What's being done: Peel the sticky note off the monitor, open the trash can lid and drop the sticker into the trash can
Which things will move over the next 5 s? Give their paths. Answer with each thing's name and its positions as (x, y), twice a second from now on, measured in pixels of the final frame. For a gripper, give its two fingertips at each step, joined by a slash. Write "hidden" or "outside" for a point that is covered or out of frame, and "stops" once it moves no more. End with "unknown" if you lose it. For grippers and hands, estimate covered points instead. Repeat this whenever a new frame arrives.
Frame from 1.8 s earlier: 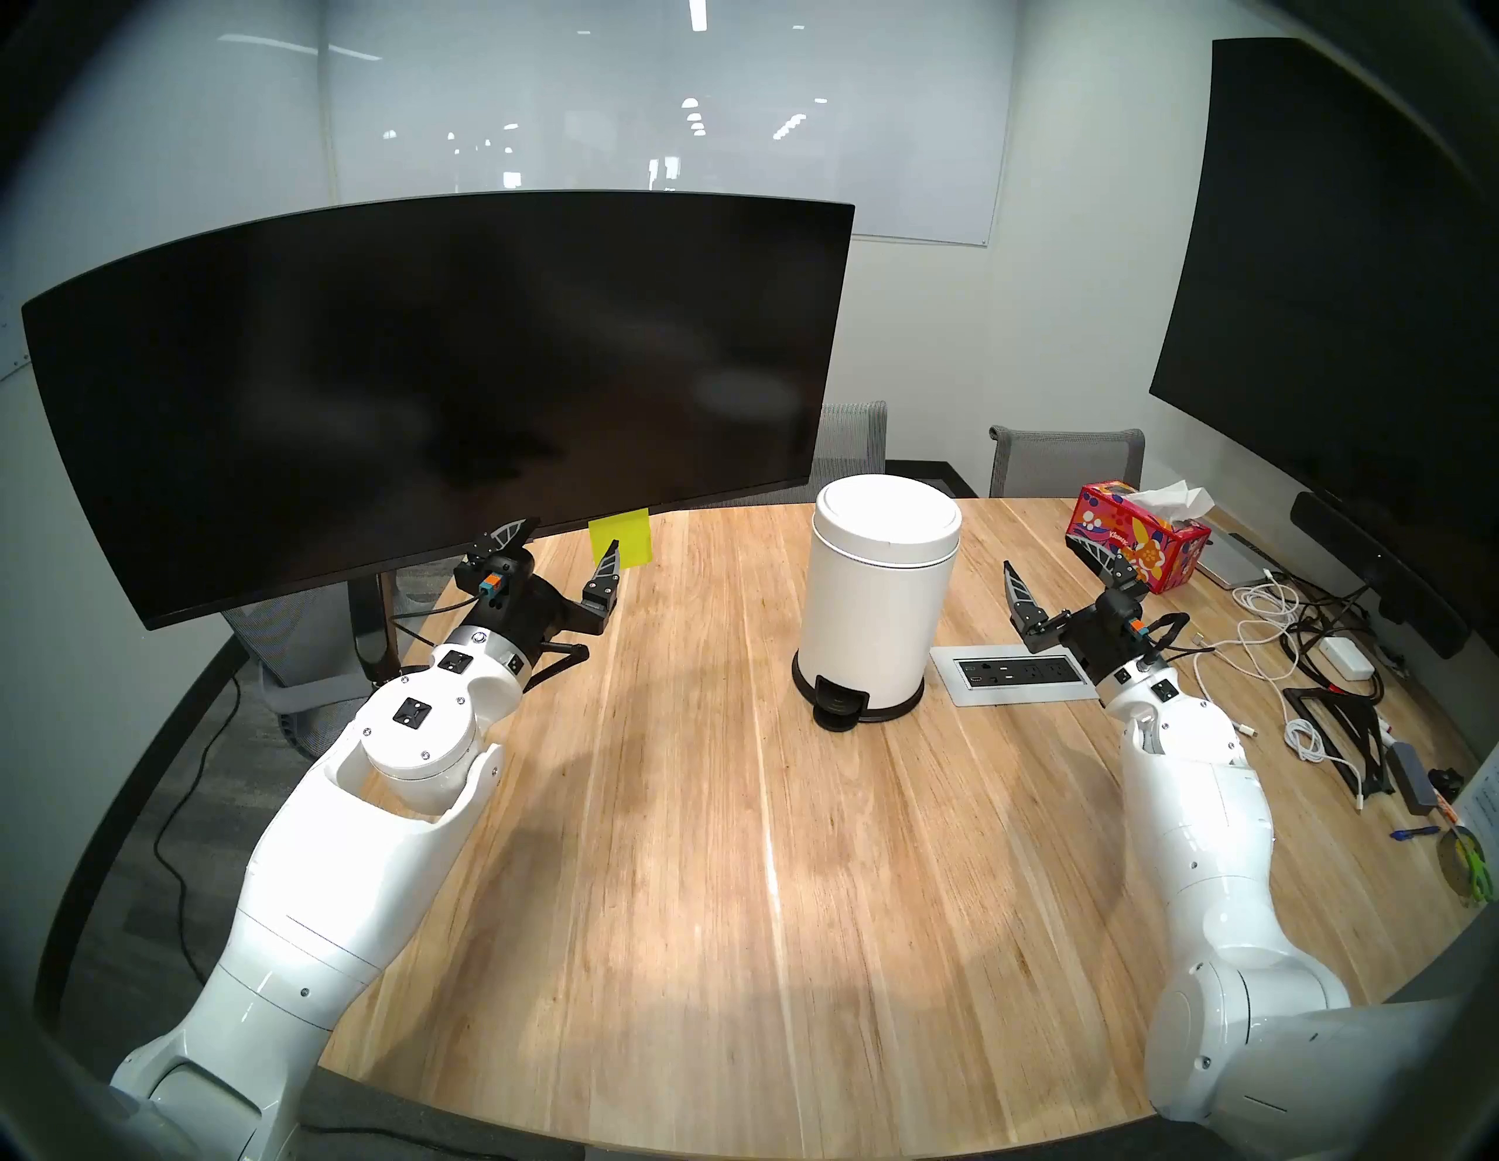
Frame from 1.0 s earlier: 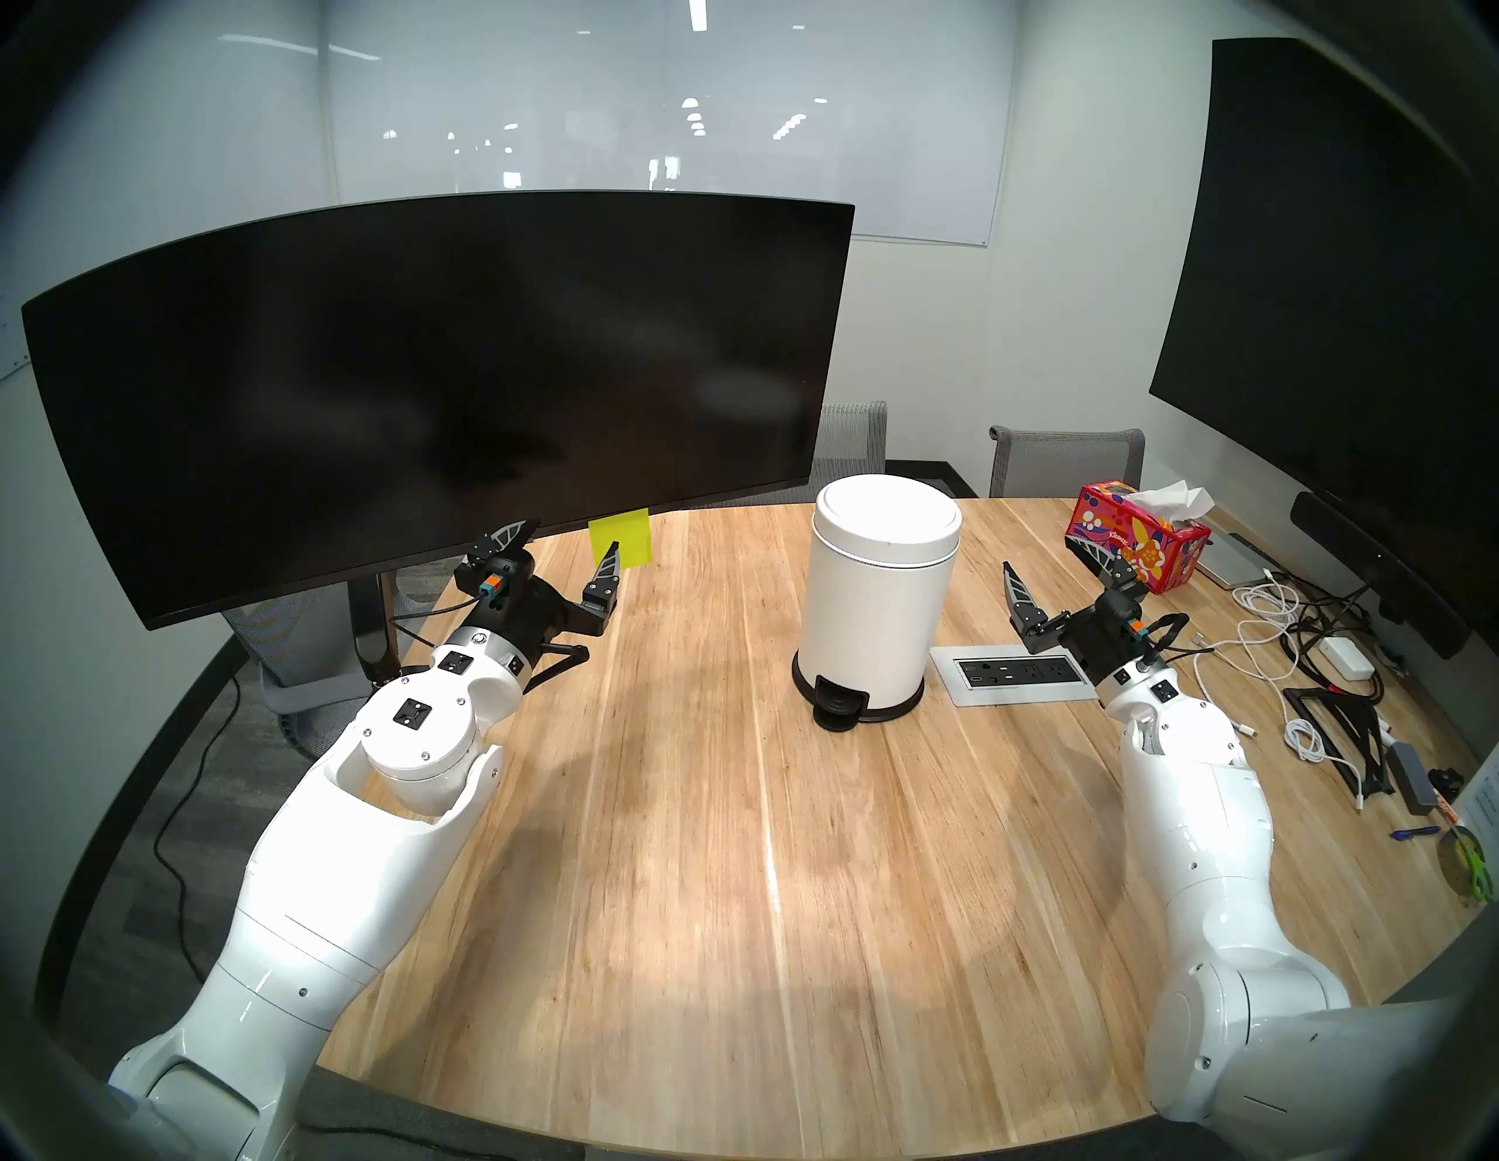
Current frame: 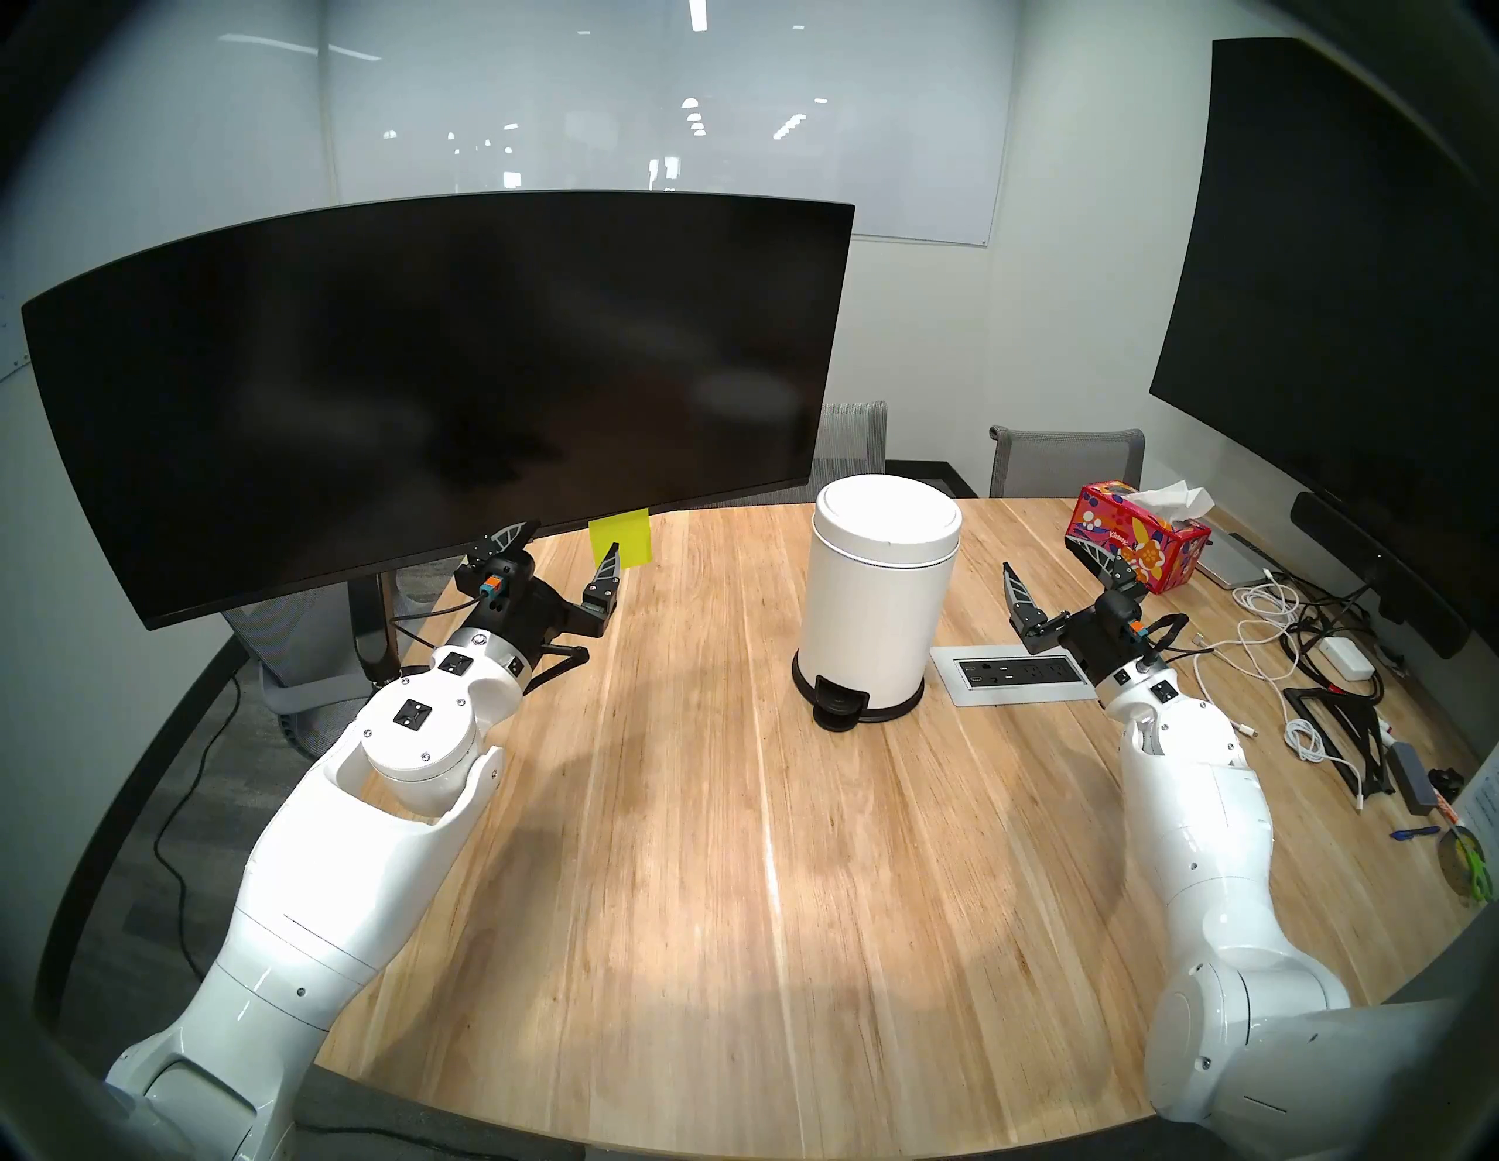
robot's left gripper: (542, 518)/(612, 541) (542, 519)/(612, 541) (542, 520)/(612, 542) (542, 521)/(612, 543) (557, 533)/(624, 550) (559, 538)/(624, 547) (567, 562)/(631, 568) (572, 580)/(637, 592) (568, 588)/(631, 605) (561, 560)/(622, 573) (571, 543)/(631, 554)

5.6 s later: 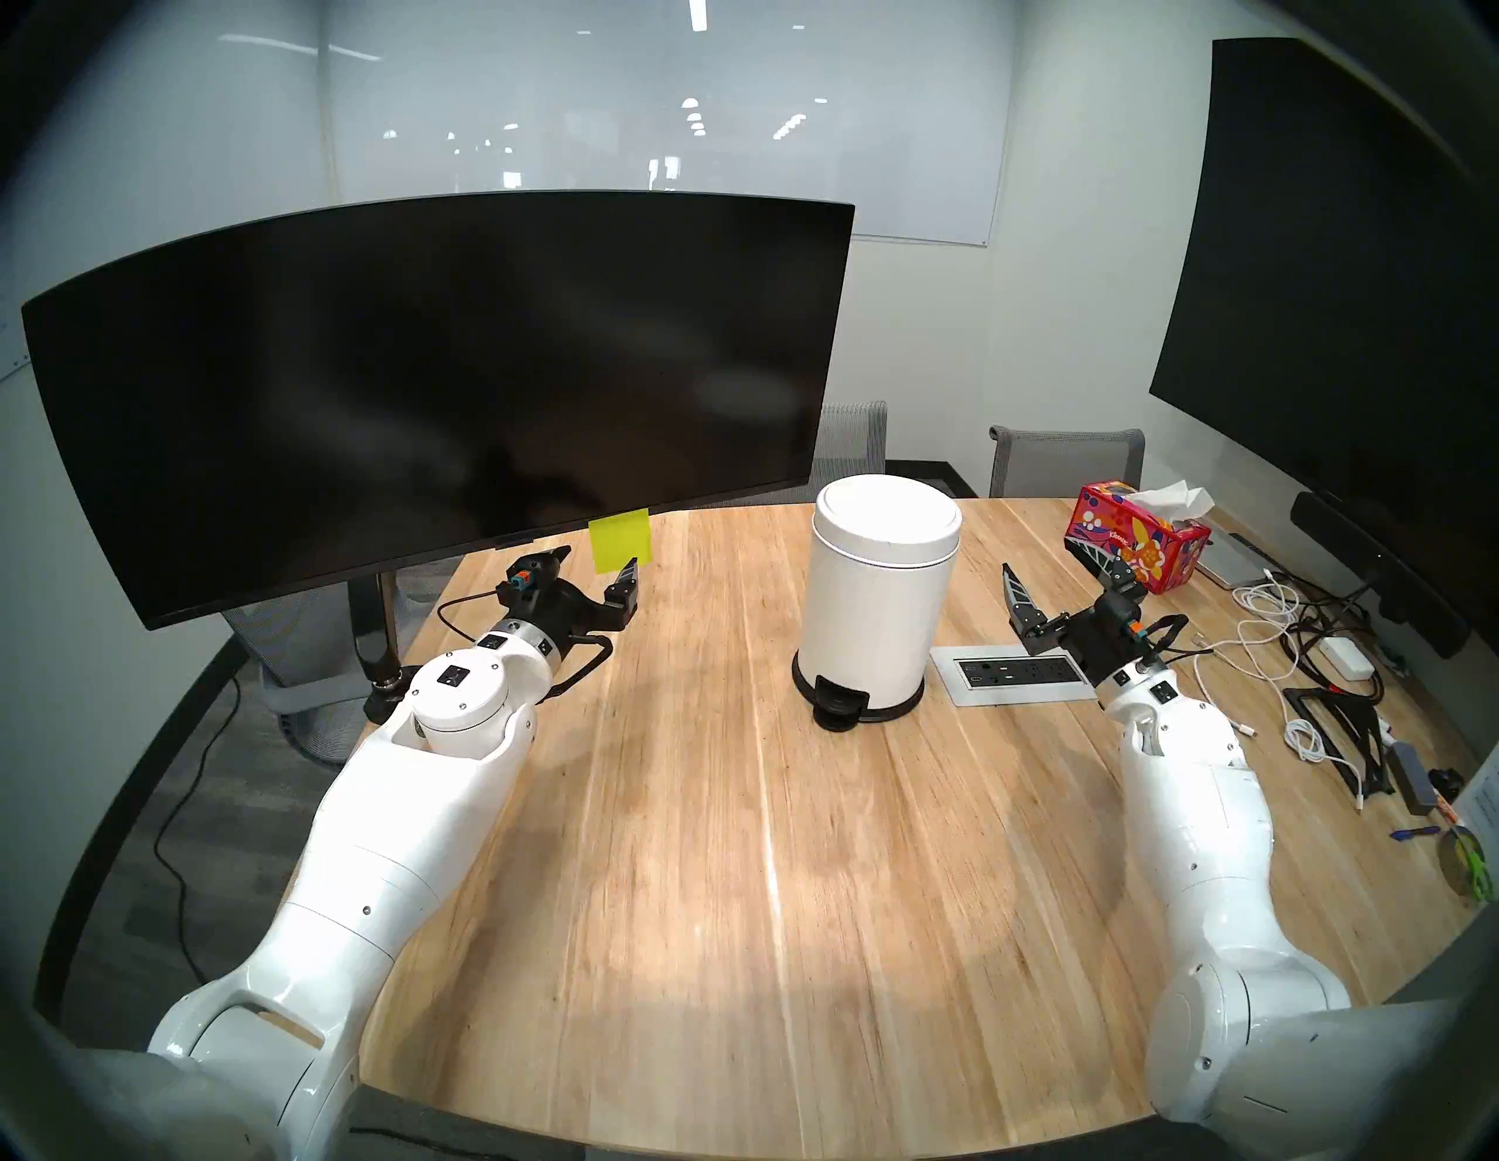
yellow sticky note: (621, 541) (621, 541) (621, 541) (621, 540) (621, 539) (622, 538) (620, 536) (620, 536) (611, 546) (595, 559) (586, 565)
robot's left gripper: (572, 543)/(633, 555) (573, 547)/(633, 558) (579, 545)/(637, 556) (586, 539)/(635, 548) (598, 538)/(627, 543) (609, 541)/(618, 542) (614, 539)/(616, 539) (614, 538)/(616, 539) (609, 548)/(611, 549) (594, 563)/(597, 564) (573, 572)/(575, 573)

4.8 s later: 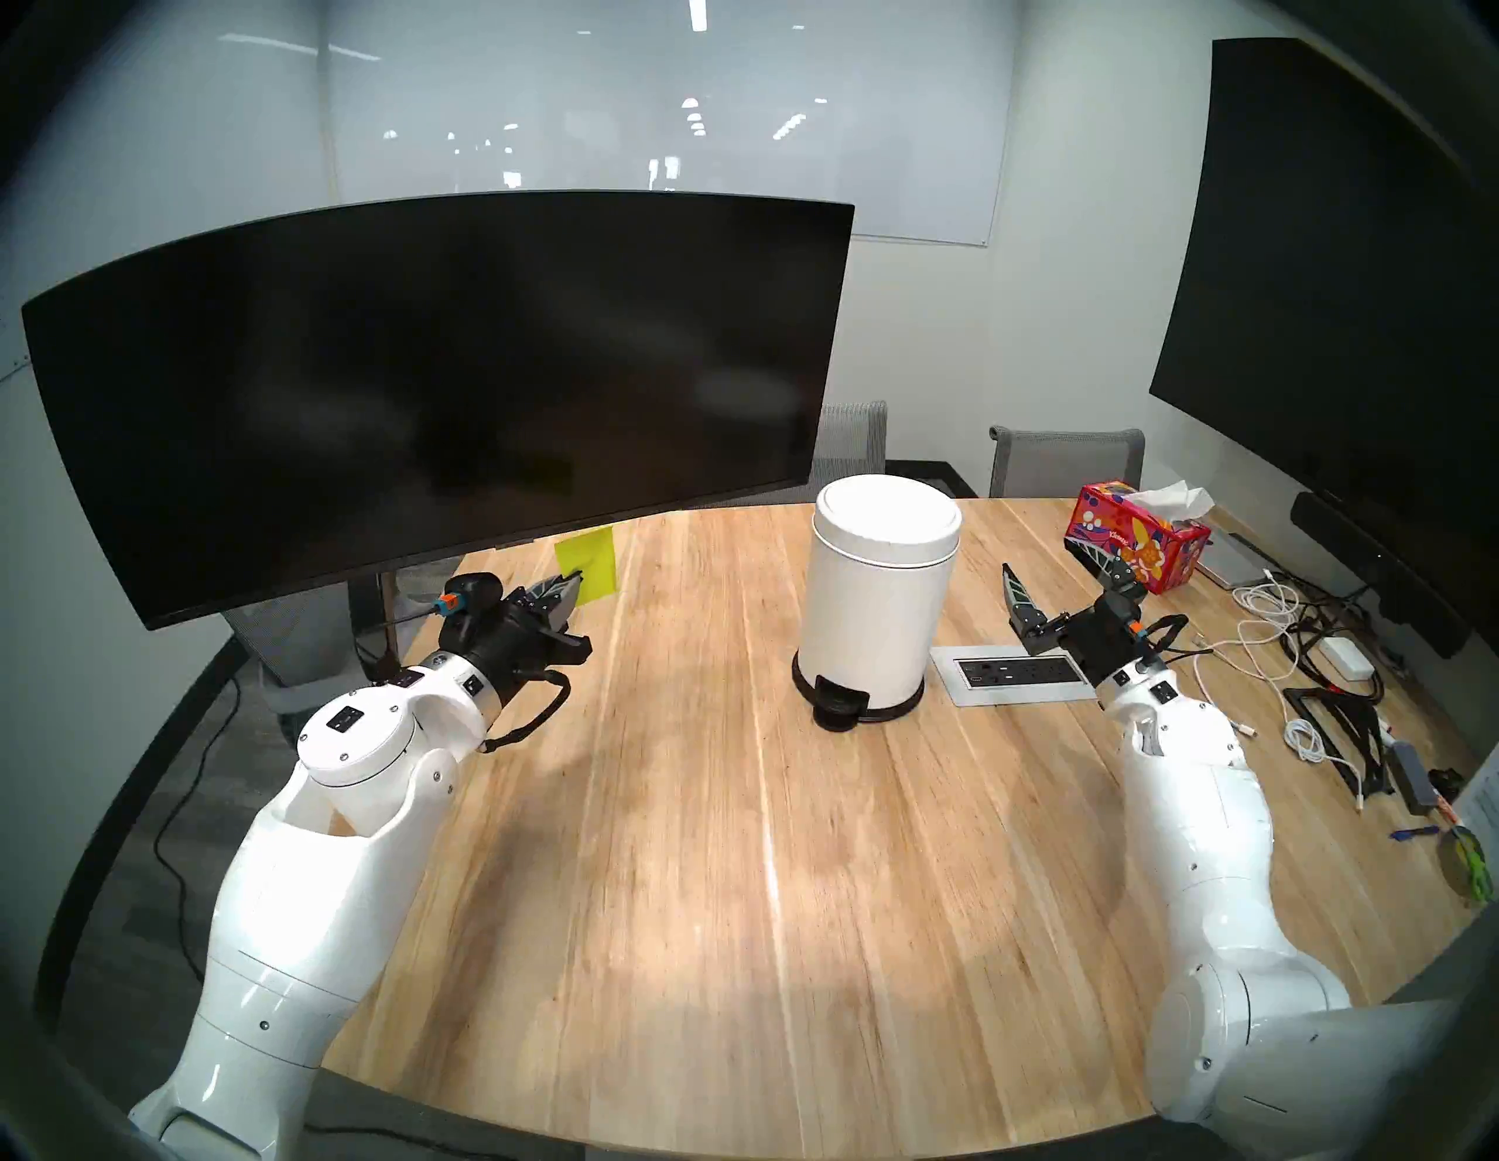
robot's right gripper: (1062, 538)/(1004, 565) (1062, 538)/(1004, 565) (1062, 538)/(1004, 565) (1062, 538)/(1004, 565) (1063, 540)/(1006, 567) (1084, 534)/(1029, 563) (1114, 567)/(1069, 599) (1122, 599)/(1093, 634) (1103, 618)/(1092, 641) (1051, 642)/(1051, 644) (1020, 654)/(1019, 656)

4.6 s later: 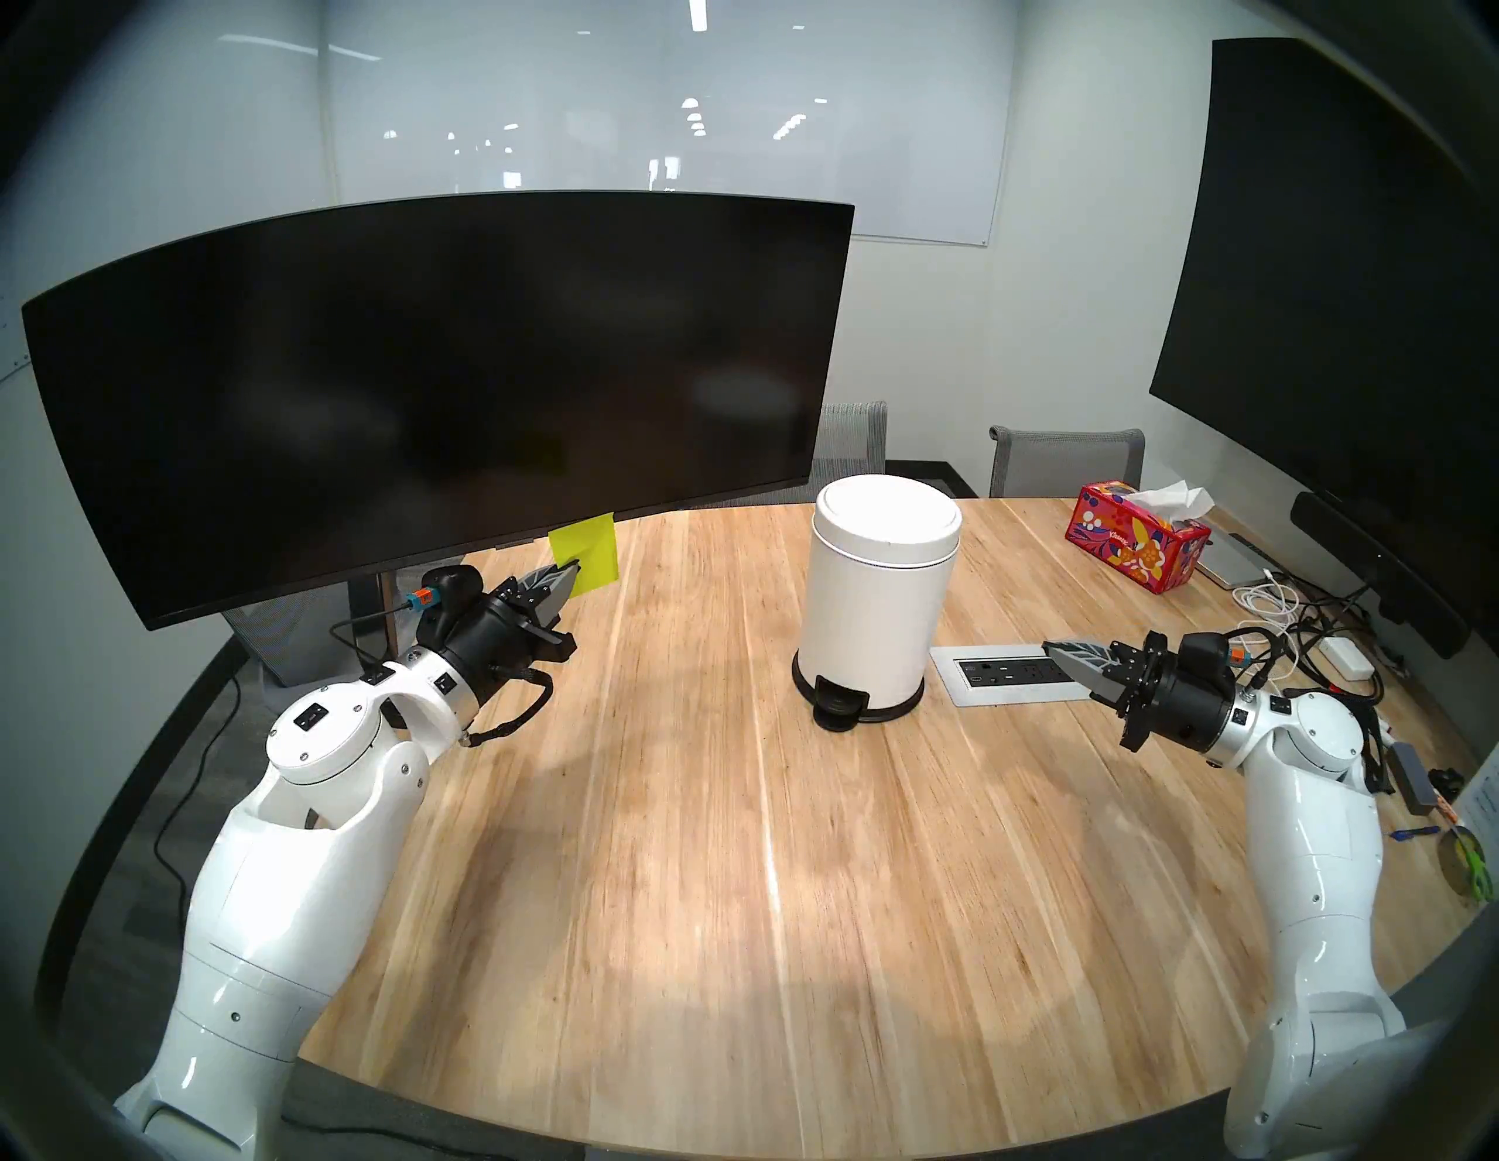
robot's right gripper: (1042, 646)/(1041, 648) (1018, 655)/(1017, 657) (1007, 668)/(1006, 670) (984, 676)/(983, 678) (975, 676)/(975, 679) (978, 675)/(977, 677) (978, 675)/(978, 678) (956, 691)/(956, 694) (921, 709)/(920, 712) (894, 711)/(893, 713) (881, 704)/(880, 706)

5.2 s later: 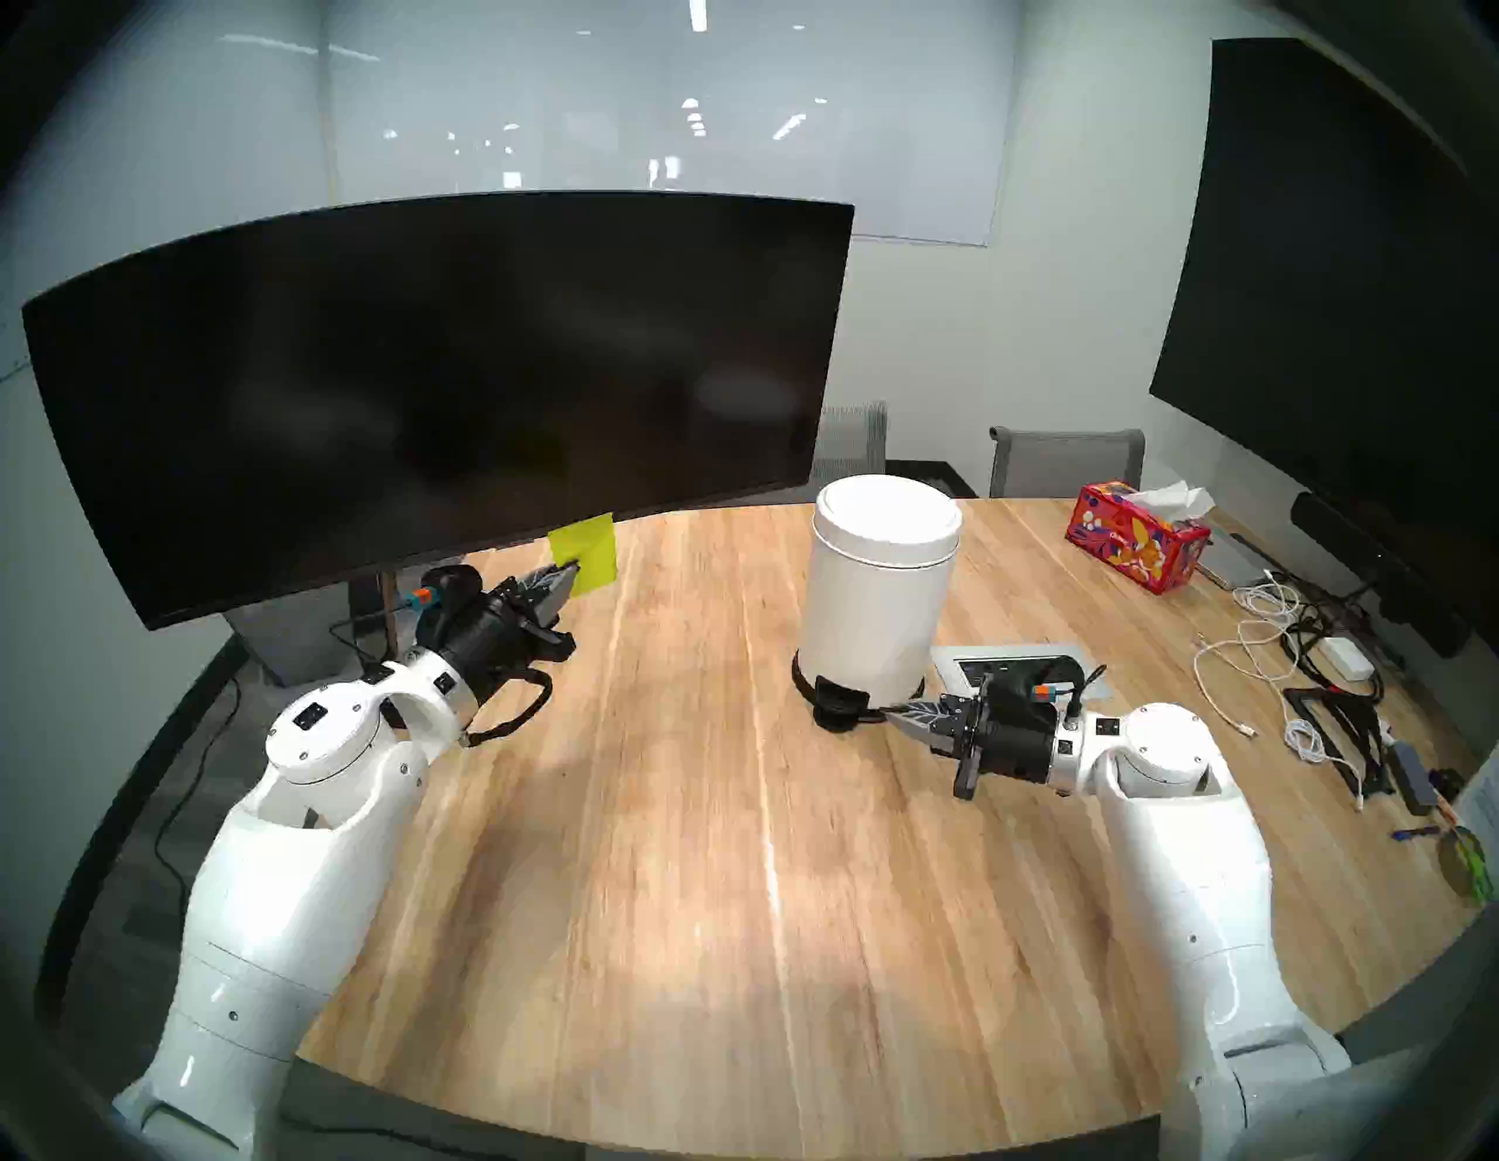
white trash can lid: (888, 515) (888, 515) (888, 515) (888, 515) (888, 515) (888, 515) (888, 515) (888, 515) (893, 500) (905, 463) (918, 426)
robot's right gripper: (882, 710)/(881, 712) (862, 737)/(861, 739) (839, 739)/(838, 740) (842, 714)/(841, 715) (830, 706)/(829, 707) (831, 701)/(830, 702) (838, 697)/(836, 698) (836, 702)/(835, 704) stops

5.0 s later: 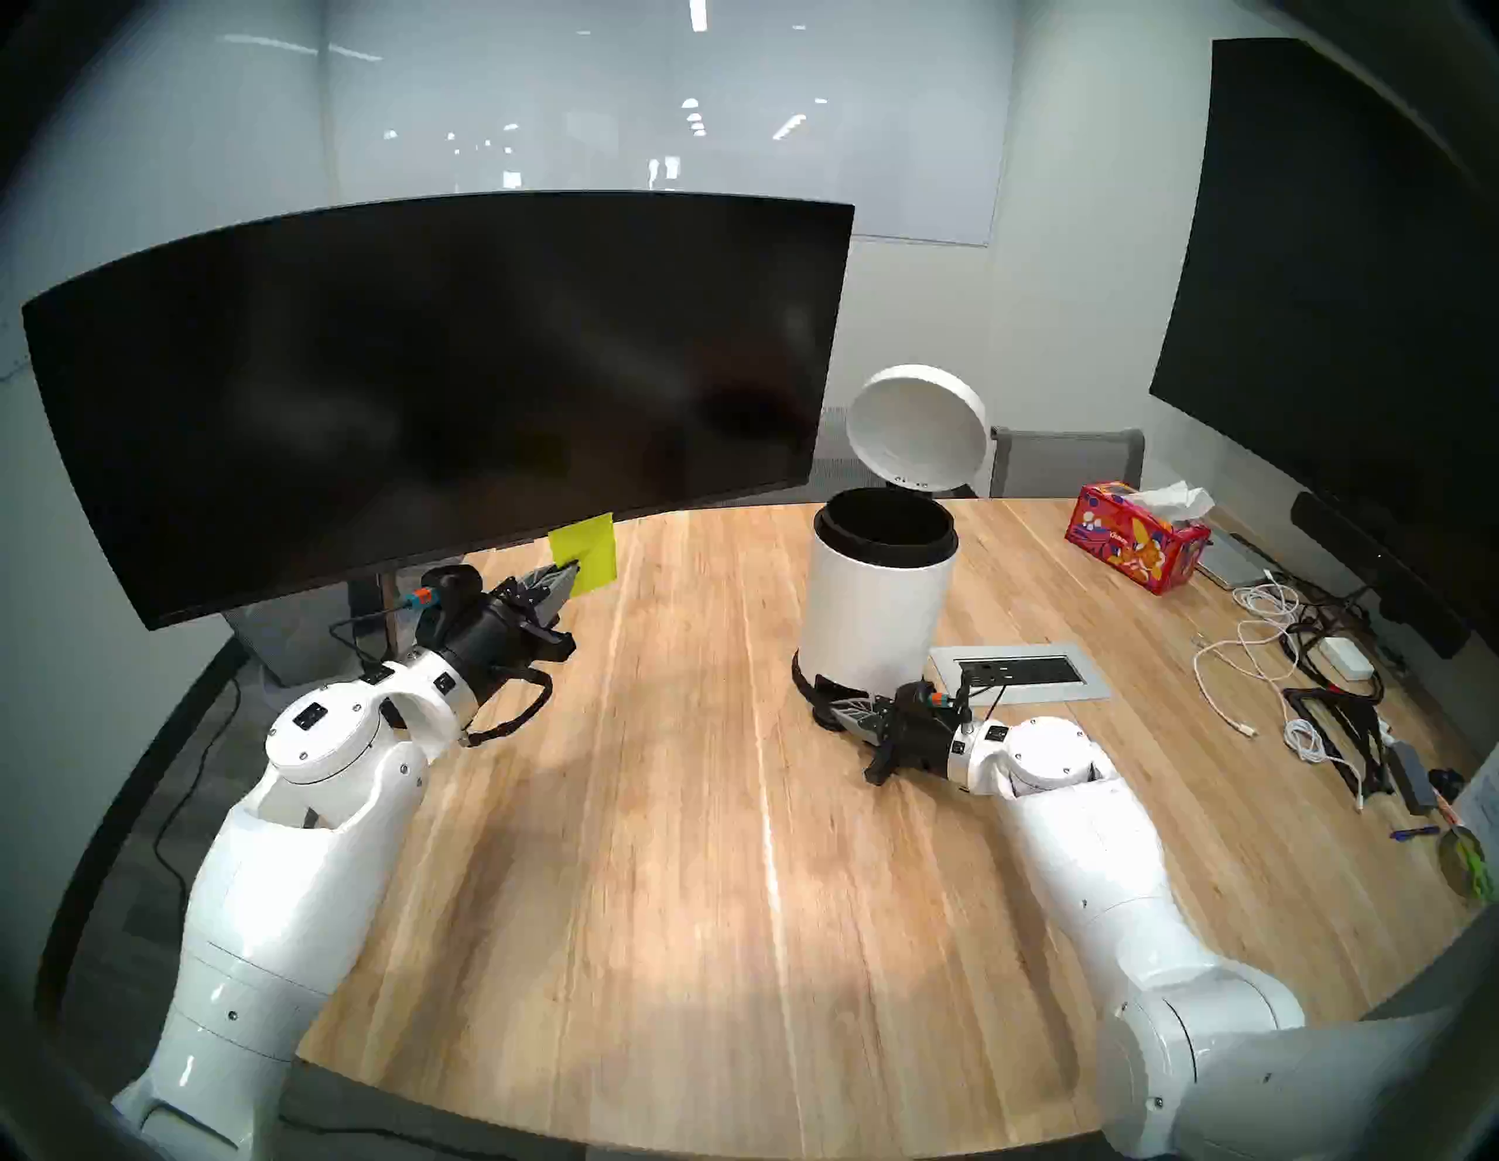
yellow sticky note: (583, 555) (583, 555) (583, 555) (583, 555) (587, 553) (619, 552) (661, 539) (711, 518) (752, 506) (771, 502) (771, 497)
robot's left gripper: (573, 560)/(575, 560) (573, 560)/(575, 560) (573, 560)/(575, 560) (573, 560)/(575, 560) (572, 555)/(574, 555) (610, 557)/(612, 558) (649, 543)/(651, 544) (706, 518)/(708, 519) (739, 508)/(742, 508) (764, 504)/(766, 504) (761, 497)/(764, 498)

